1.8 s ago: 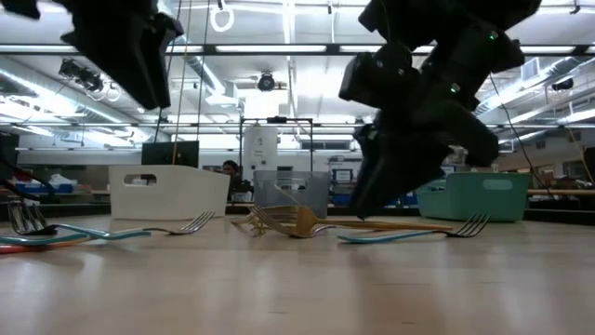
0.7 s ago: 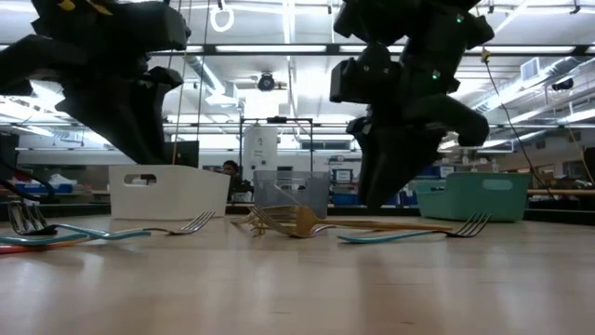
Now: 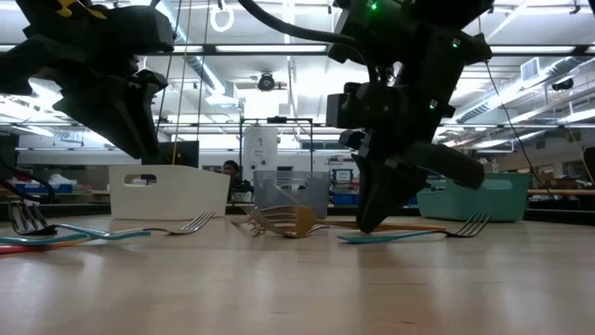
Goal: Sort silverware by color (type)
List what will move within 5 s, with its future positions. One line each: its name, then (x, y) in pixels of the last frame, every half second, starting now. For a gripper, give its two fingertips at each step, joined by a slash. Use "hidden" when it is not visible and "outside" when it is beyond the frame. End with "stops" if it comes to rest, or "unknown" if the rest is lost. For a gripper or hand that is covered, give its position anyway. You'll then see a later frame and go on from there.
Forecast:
wooden fork: (336, 224) (337, 205) (331, 193) (319, 174) (311, 167) (303, 166) (296, 158) (294, 152) (289, 144) (278, 132) (267, 119)
robot's left gripper: (156, 153)/(143, 156) (155, 154)/(142, 157) (156, 153)/(142, 156) (165, 147)/(153, 146) (201, 133)/(196, 127) (206, 131)/(203, 124) (205, 131)/(203, 124) (209, 118)/(208, 108) (224, 101)/(224, 90) (241, 110)/(246, 103) (241, 93)/(246, 82)
robot's right gripper: (366, 234)/(364, 232) (364, 211)/(362, 210) (351, 198)/(350, 197) (340, 172)/(338, 171) (338, 163)/(337, 162) (329, 160)/(327, 159) (305, 140)/(304, 139) (304, 138)/(303, 137) (308, 137)/(307, 136) (297, 128)/(297, 127) (280, 106)/(279, 105)

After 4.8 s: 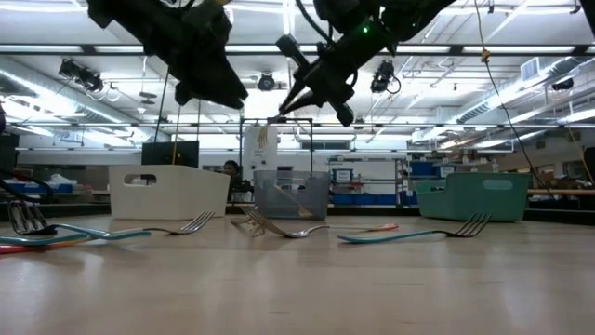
wooden fork: (271, 126) (260, 109) (249, 93) (241, 82) (241, 81) (242, 83) (245, 82) (249, 82) (247, 92) (258, 117) (270, 137)
robot's left gripper: (242, 104)/(247, 95) (244, 102)/(251, 92) (255, 88)/(262, 75) (255, 88)/(261, 75) (256, 86)/(259, 79) (258, 82)/(258, 81) (260, 78)/(260, 77) (258, 85)/(258, 83) (252, 97)/(254, 96) (264, 122)/(266, 120) (279, 139)/(281, 137)
robot's right gripper: (282, 112)/(281, 111) (276, 100)/(275, 99) (262, 81)/(261, 79) (256, 67)/(256, 66) (257, 69)/(256, 67) (258, 70)/(254, 64) (260, 74)/(251, 58) (263, 70)/(253, 50) (275, 75)/(266, 57) (301, 82)/(292, 66) (321, 107)/(311, 93)

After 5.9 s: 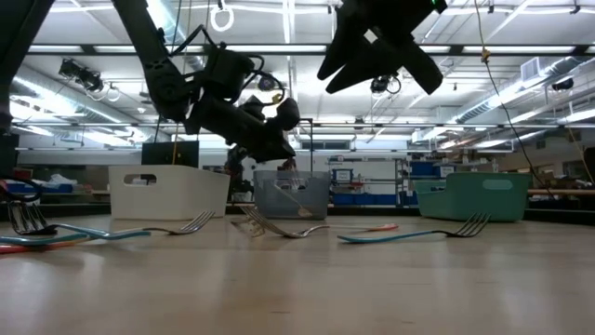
wooden fork: (291, 166) (295, 168) (298, 171) (301, 176) (304, 186) (306, 195) stops
teal-handled metal fork: (74, 229) (74, 229) (74, 229) (74, 229) (74, 229) (74, 229) (74, 229) (74, 229) (74, 229) (76, 227) (85, 216)
robot's left gripper: (293, 154)/(295, 152) (305, 157)/(307, 155) (305, 161)/(307, 160) (306, 164)/(308, 163) (300, 173)/(309, 169) (291, 133)/(301, 131) (259, 136)/(264, 137) (210, 163)/(208, 163) (133, 181)/(118, 178) (111, 200)/(89, 198) (78, 231)/(52, 234)

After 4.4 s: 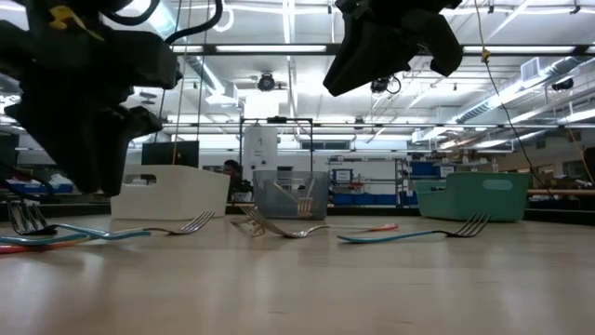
teal-handled metal fork: (74, 229) (83, 218) (92, 208) (100, 197) (175, 116) (194, 119) (203, 116) (212, 102) (234, 70) (249, 60) (263, 57)
robot's left gripper: (114, 195)/(93, 193) (85, 225)/(59, 227) (65, 236)/(57, 237) (81, 205)/(78, 205) (162, 127)/(161, 127) (184, 127)/(184, 127) (203, 118)/(203, 119) (216, 102)/(217, 101) (243, 66)/(243, 65) (245, 60)/(246, 58) (259, 61)/(260, 59)
robot's right gripper: (332, 94)/(327, 88) (332, 94)/(327, 89) (332, 93)/(327, 88) (332, 93)/(326, 88) (331, 92)/(325, 87) (330, 91)/(325, 87) (296, 101)/(295, 97) (298, 88)/(299, 89) (287, 59)/(290, 63) (278, 38)/(282, 50) (264, 46)/(269, 58)

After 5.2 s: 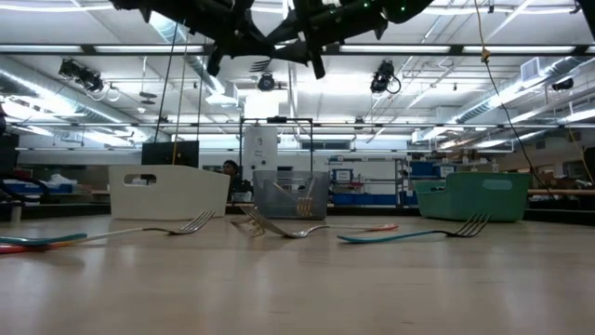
teal-handled metal fork: (268, 56) (273, 61) (278, 66) (283, 71) (315, 104) (354, 132) (399, 149) (428, 159) (450, 168) (462, 176) (465, 176)
robot's left gripper: (274, 51)/(275, 50) (275, 57)/(276, 55) (274, 56)/(275, 55) (270, 68)/(276, 59) (269, 72)/(277, 61) (268, 74)/(276, 63) (259, 76)/(268, 65) (248, 71)/(256, 60) (242, 69)/(250, 58) stops
robot's right gripper: (263, 42)/(268, 54) (269, 43)/(272, 51) (270, 45)/(271, 47) (277, 62)/(277, 62) (299, 97)/(299, 97) (340, 132)/(340, 132) (385, 147)/(385, 147) (412, 165)/(412, 165) (437, 168)/(437, 168) (455, 187)/(456, 187) (456, 178)/(457, 178)

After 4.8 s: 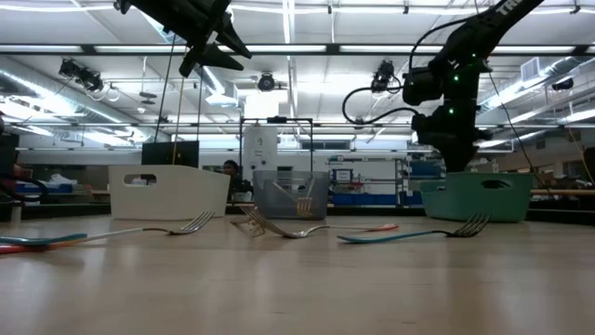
teal-handled metal fork: (463, 176) (469, 176) (472, 198) hidden hidden hidden hidden hidden hidden hidden hidden
robot's left gripper: (243, 68)/(251, 57) (246, 63)/(253, 52) (246, 63)/(253, 52) (246, 63)/(253, 52) (244, 68)/(251, 58) (243, 71)/(250, 61) (236, 80)/(241, 70) (209, 103)/(217, 92) (210, 129)/(223, 119) (225, 154)/(243, 144) (222, 185)/(244, 175)
robot's right gripper: (453, 182)/(454, 181) (462, 182)/(462, 182) (461, 183)/(466, 182) (440, 169)/(446, 170) (405, 156)/(411, 159) (382, 133)/(385, 139) (382, 123)/(379, 129) (392, 148)/(390, 152) (406, 165)/(406, 167) (404, 166)/(403, 167) (388, 159)/(386, 160)

